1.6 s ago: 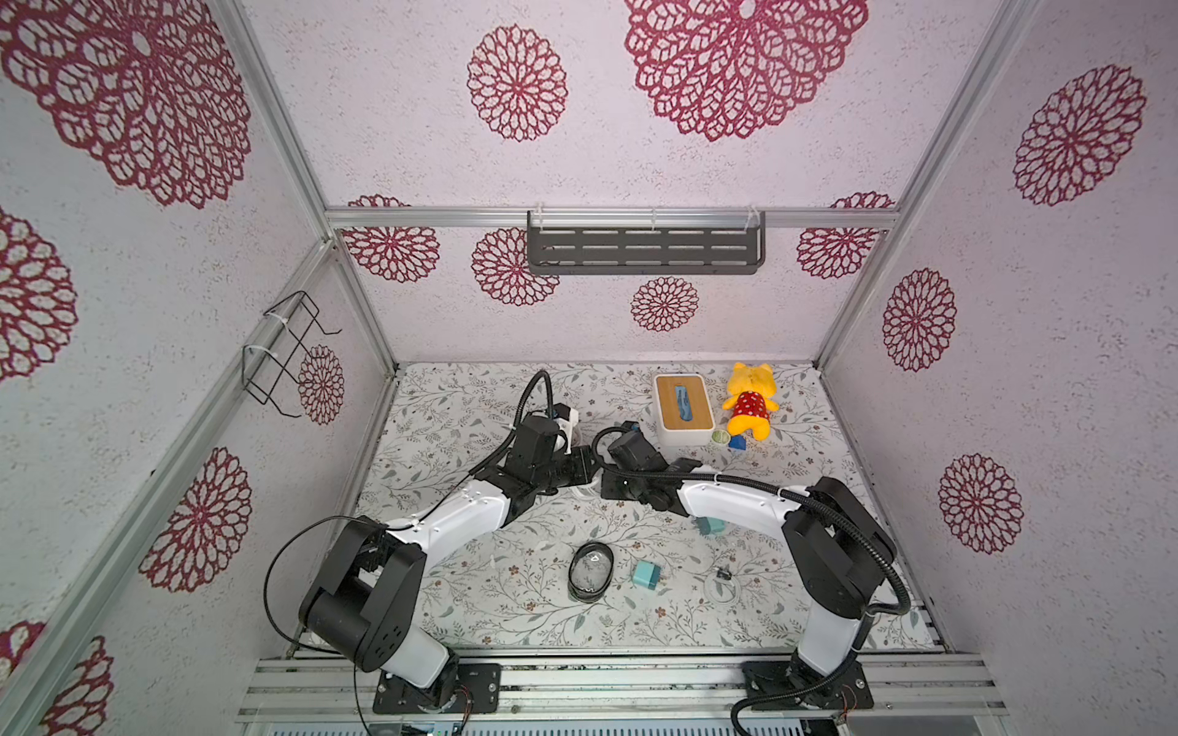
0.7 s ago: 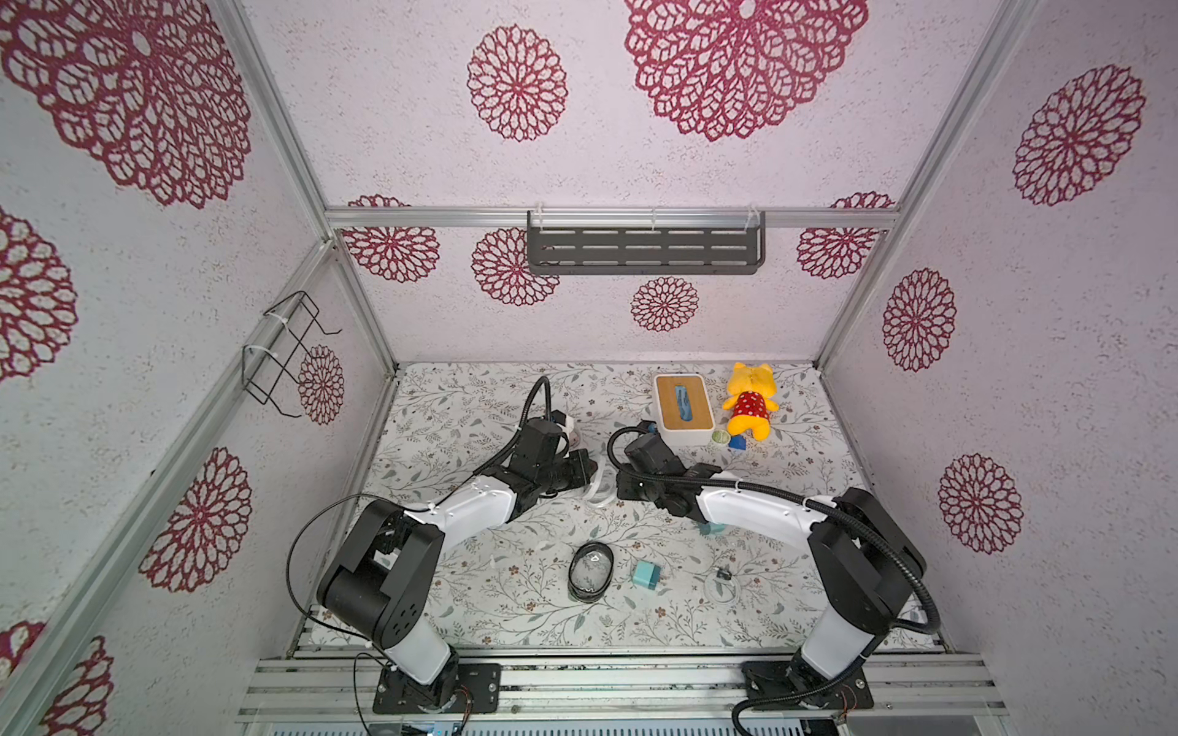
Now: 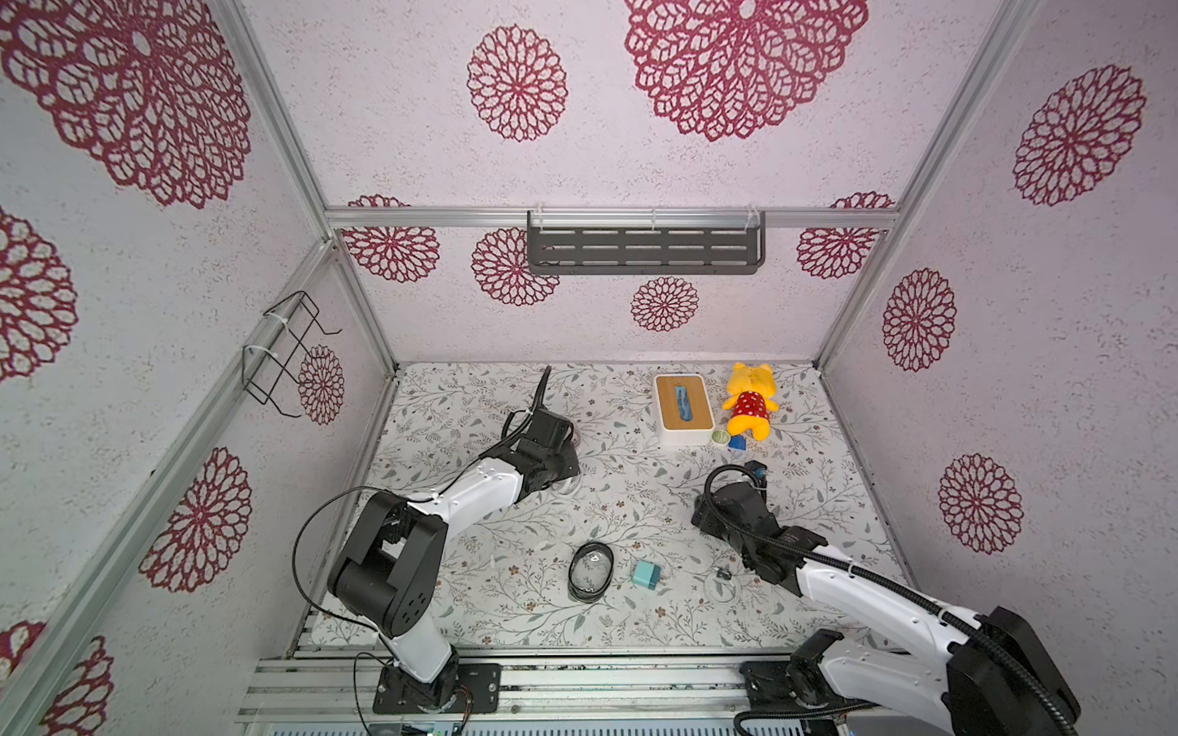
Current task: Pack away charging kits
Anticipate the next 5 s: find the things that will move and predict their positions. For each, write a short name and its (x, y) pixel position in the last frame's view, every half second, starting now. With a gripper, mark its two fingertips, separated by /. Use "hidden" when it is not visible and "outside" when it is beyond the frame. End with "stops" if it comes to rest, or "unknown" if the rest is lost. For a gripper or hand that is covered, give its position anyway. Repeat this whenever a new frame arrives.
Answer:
clear pouch with white rim: (569, 477) (569, 478) (570, 479) (571, 480) (574, 480) (578, 481) (597, 479) stops
teal charger cube: hidden hidden hidden hidden hidden (617, 495) (660, 494) (685, 495) (680, 499) (674, 503) (620, 488)
robot's left gripper: (565, 461)/(566, 461) (569, 467)/(570, 467) (573, 466)/(574, 466) (574, 467)/(575, 466) (580, 466)/(581, 466) (586, 464)/(587, 463) (573, 455)/(601, 449) (574, 472)/(606, 480) (576, 475)/(587, 479) (572, 476)/(573, 476) (579, 471)/(580, 471)
robot's right gripper: (696, 500)/(729, 514) (694, 512)/(723, 529) (679, 505)/(705, 516) (681, 512)/(701, 518) (674, 512)/(693, 517) (614, 490)/(631, 493) (644, 490)/(662, 494) (706, 493)/(723, 500) (701, 497)/(719, 504) (692, 500)/(709, 507) (614, 487)/(630, 490)

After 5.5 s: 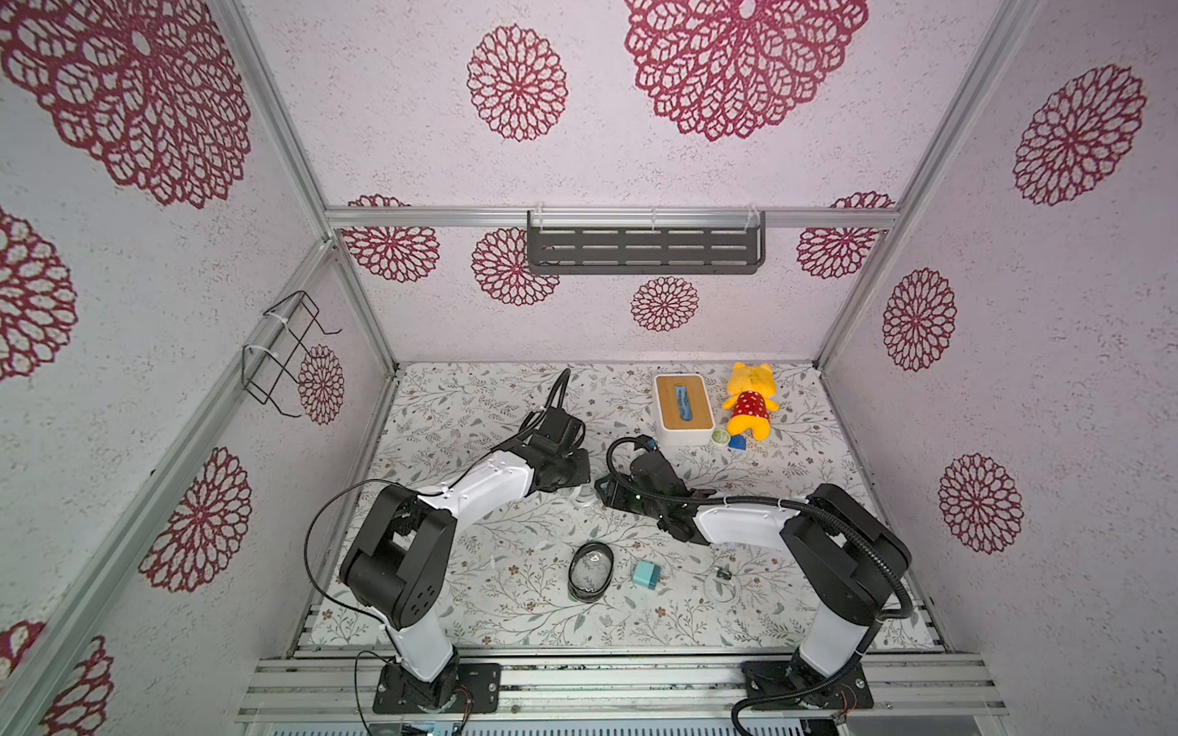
clear pouch with white rim: (587, 489) (591, 488) (596, 486) (602, 484) (606, 482) (608, 483) (610, 484) stops
robot's left gripper: (580, 473)/(582, 473) (587, 470)/(588, 469) (592, 470)/(593, 470) (601, 464)/(602, 463) (602, 467)/(603, 467) (604, 472)/(605, 472) (604, 472)/(605, 472) (578, 473)/(612, 462) (528, 448)/(562, 425) (545, 467)/(578, 446) (552, 470)/(584, 449)
robot's right gripper: (597, 485)/(612, 488) (599, 480)/(615, 484) (600, 484)/(616, 488) (602, 483)/(618, 487) (611, 476)/(627, 481) (616, 477)/(632, 482) (613, 477)/(634, 483) (643, 468)/(664, 476) (619, 459)/(640, 464) (618, 472)/(633, 476) (630, 472)/(631, 472)

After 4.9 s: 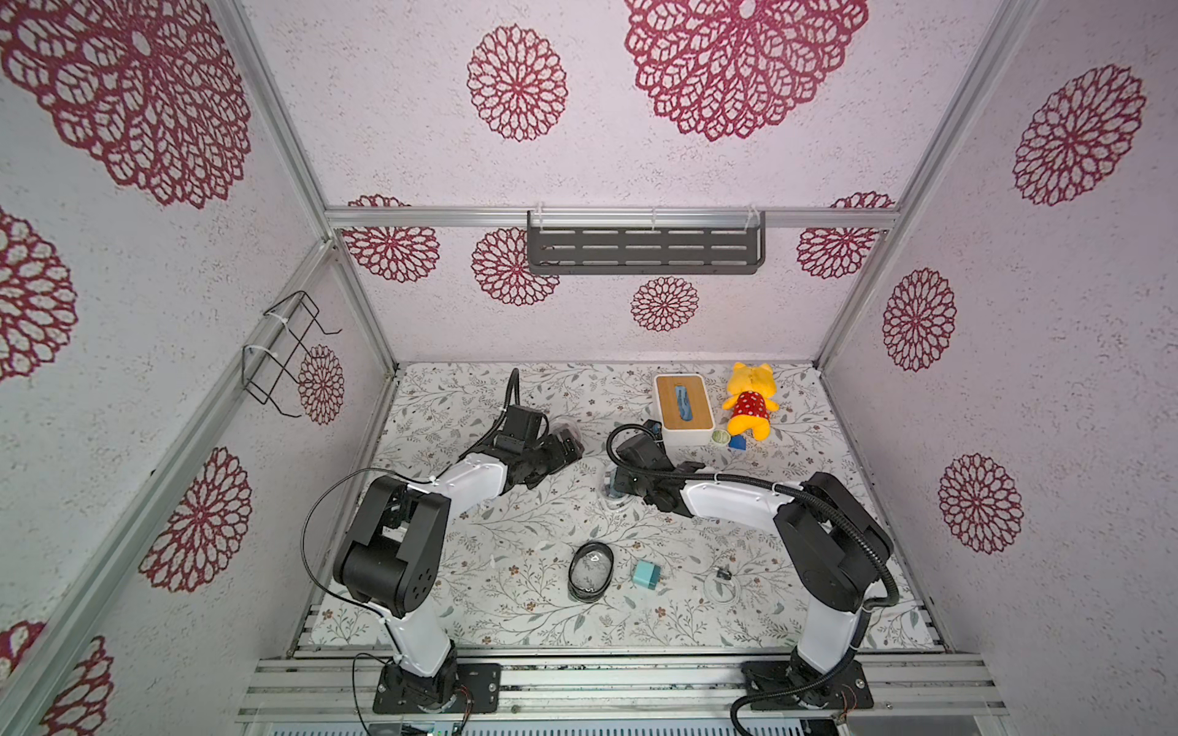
robot's left gripper: (551, 470)/(583, 449) (555, 470)/(587, 449) (576, 467)/(610, 450) (590, 472)/(622, 456) (600, 482)/(630, 465) (609, 483)/(636, 467) (613, 484)/(637, 467) (617, 485)/(635, 472) (619, 484)/(635, 472) (622, 484)/(631, 477) (614, 486)/(622, 480)
robot's right gripper: (628, 473)/(630, 473) (639, 479)/(641, 480) (644, 487)/(650, 488) (646, 491)/(654, 494) (646, 491)/(653, 493) (640, 488)/(642, 489) (635, 485)/(636, 486) (635, 485)/(636, 486) (633, 486)/(634, 487) (633, 486)/(634, 487) (637, 488)/(653, 493)

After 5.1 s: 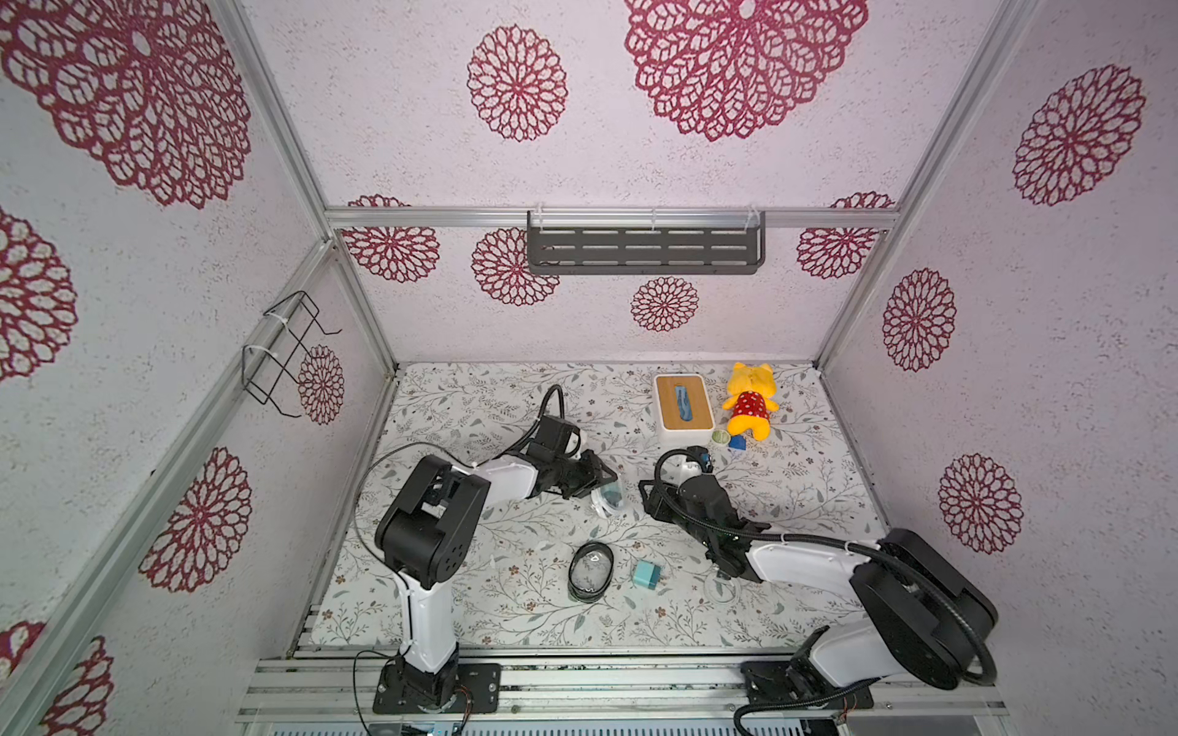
clear pouch with white rim: (606, 497) (547, 449) (526, 442) (525, 442) (526, 442) (527, 442) (530, 442) (532, 442) (534, 442) (534, 444) (533, 455)
teal charger cube: (609, 495) (552, 454) (535, 449) (532, 449) hidden hidden hidden hidden hidden hidden (537, 461)
robot's left gripper: (607, 483)/(616, 477) (541, 441)/(552, 438) (518, 438)/(532, 435) (519, 439)/(533, 436) (522, 438)/(535, 435) (522, 438)/(535, 435) (526, 440)/(540, 437) (528, 439)/(541, 436) (529, 440)/(543, 437) (526, 438)/(539, 434) (522, 452)/(532, 447)
robot's right gripper: (640, 484)/(660, 489) (621, 515)/(644, 504) (560, 519)/(579, 503) (525, 505)/(539, 493) (520, 496)/(531, 487) (525, 491)/(535, 483) (530, 490)/(536, 486) (531, 490)/(535, 487) (530, 490)/(535, 486) (531, 486)/(532, 485) (538, 496)/(539, 495)

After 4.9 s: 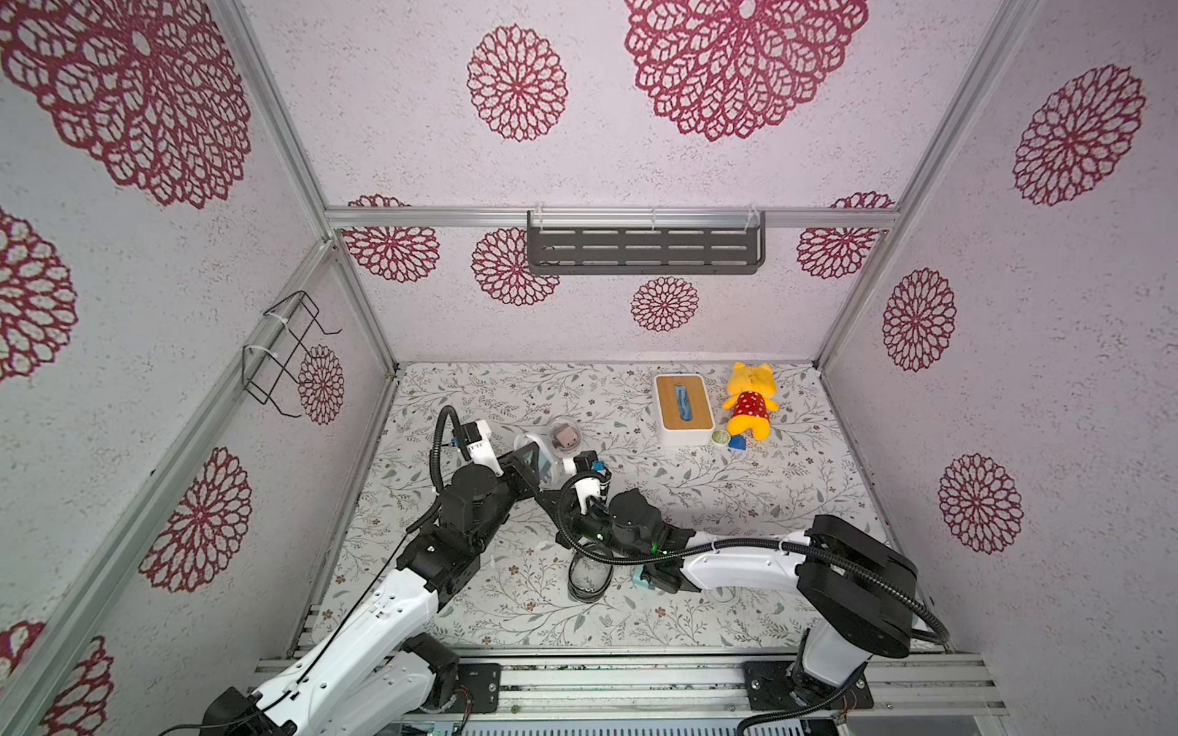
clear pouch with white rim: (534, 454) (529, 457) (525, 459) (531, 456) (559, 452) (575, 445) (583, 444) (587, 445) (585, 441) (577, 436) (556, 438)
teal charger cube: (537, 460) (534, 463) (530, 465) (532, 461) (562, 454) (578, 450) (585, 449) (590, 450) (583, 446) (573, 440) (554, 441)
robot's left gripper: (523, 450)/(534, 445) (521, 456)/(530, 450) (509, 455)/(519, 448) (513, 452)/(523, 446) (555, 442)/(563, 439) (574, 436)/(580, 436) (582, 434)/(587, 435) (586, 435)/(591, 437) (585, 434)/(595, 436) (584, 429)/(592, 430) (569, 437)/(576, 435)
robot's right gripper: (537, 494)/(539, 494) (538, 499)/(539, 498) (531, 494)/(532, 493) (544, 514)/(565, 503) (592, 485)/(617, 472) (571, 482)/(582, 473) (579, 475)/(588, 465) (590, 461)/(592, 457) (591, 459)/(593, 457) (582, 450)/(585, 447) (599, 455)/(611, 450)

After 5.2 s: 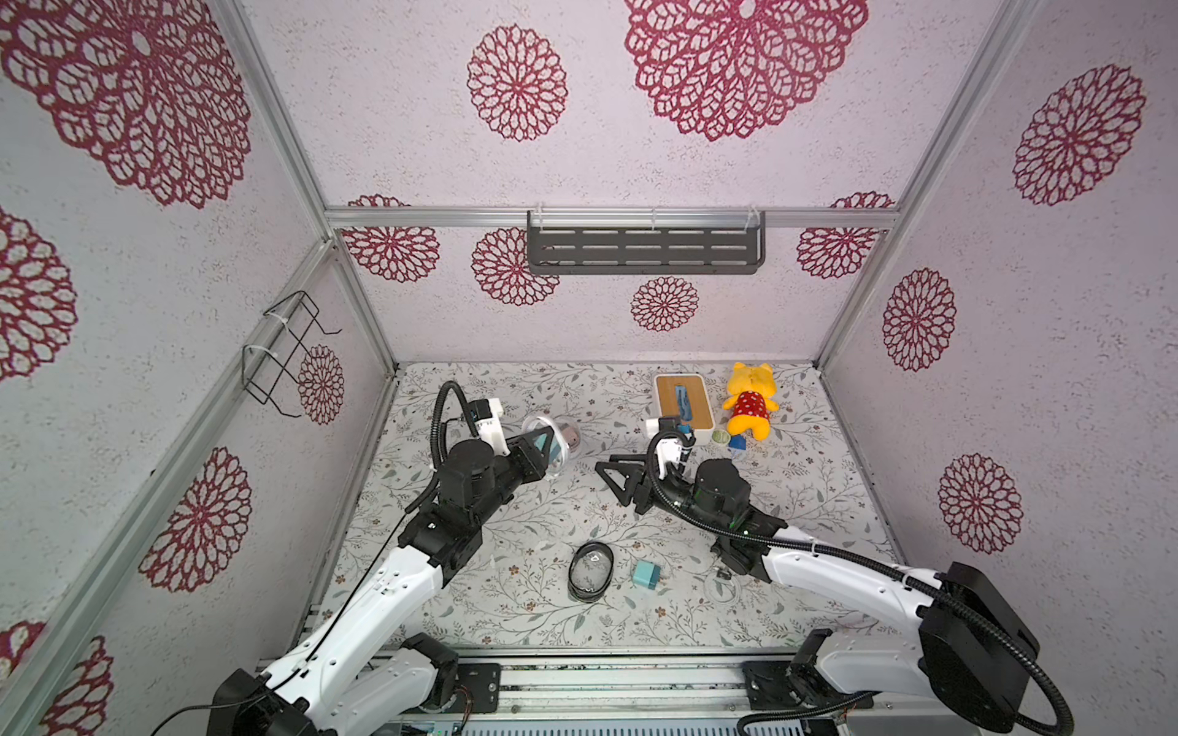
clear pouch with white rim: (547, 440) (534, 443) (531, 443) (529, 442) (524, 442) (517, 440) (514, 440) (520, 447) (533, 449) (551, 450) (561, 451)
robot's left gripper: (542, 435)/(552, 431) (528, 438)/(538, 434) (525, 438)/(536, 434) (524, 438)/(535, 434) (516, 437)/(527, 432) (516, 437)/(527, 432) (513, 435)/(524, 430) (516, 443)/(527, 438) (521, 449)/(531, 444) (538, 443)/(546, 439) (569, 439)/(574, 436)
robot's right gripper: (596, 467)/(609, 460) (555, 480)/(565, 473) (532, 485)/(541, 478) (524, 482)/(533, 476) (524, 488)/(535, 481) (516, 484)/(527, 477) (510, 480)/(517, 476) (526, 488)/(527, 487) (538, 496)/(539, 495) (561, 484)/(562, 483) (583, 489)/(585, 488)

